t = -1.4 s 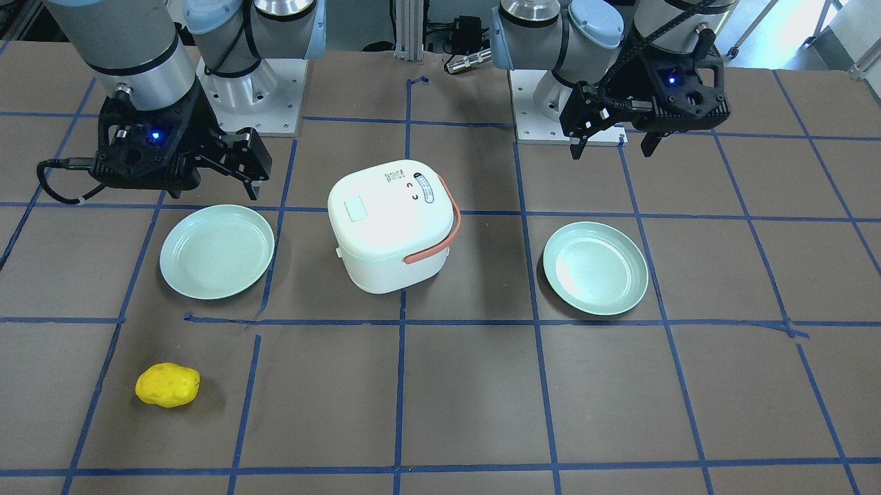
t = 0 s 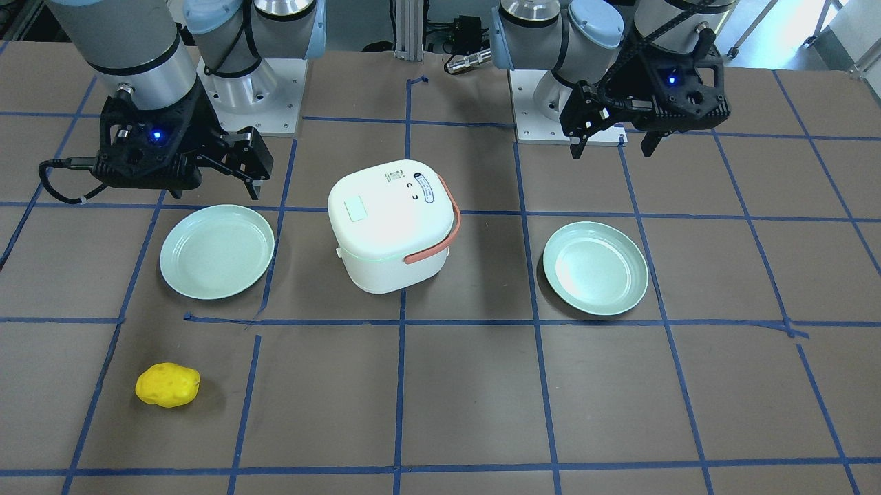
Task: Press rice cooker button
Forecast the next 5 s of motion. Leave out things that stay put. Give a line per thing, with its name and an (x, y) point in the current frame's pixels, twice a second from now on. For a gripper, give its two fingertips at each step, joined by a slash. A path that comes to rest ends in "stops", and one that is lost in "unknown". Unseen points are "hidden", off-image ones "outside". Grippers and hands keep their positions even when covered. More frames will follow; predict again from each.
robot's right gripper: (253, 194)/(182, 192) (254, 193)/(182, 191) (256, 193)/(185, 191) (260, 192)/(191, 190) (263, 192)/(204, 191) (269, 191)/(254, 191) (312, 189)/(308, 189) (344, 196)/(341, 196) (353, 206)/(350, 206) stops

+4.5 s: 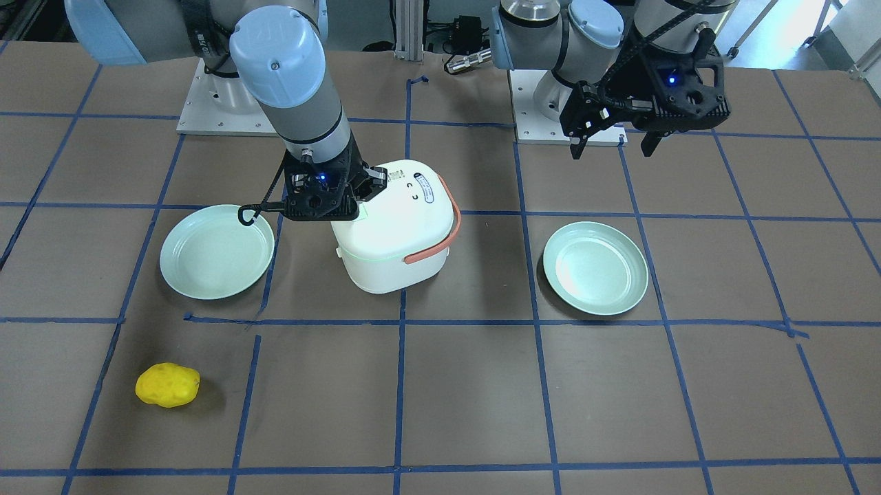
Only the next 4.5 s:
white rice cooker lid: (391, 208) (391, 208) (391, 208) (391, 207) (396, 200) (416, 177) (437, 155) stops
robot's right gripper: (355, 208)/(353, 208) (357, 206)/(355, 206) (356, 206)/(355, 206) (356, 205)/(354, 205) (359, 201)/(354, 201) (358, 193)/(335, 190) (320, 206)/(252, 198) (268, 212)/(196, 207) (246, 201)/(171, 198) (232, 194)/(157, 191)

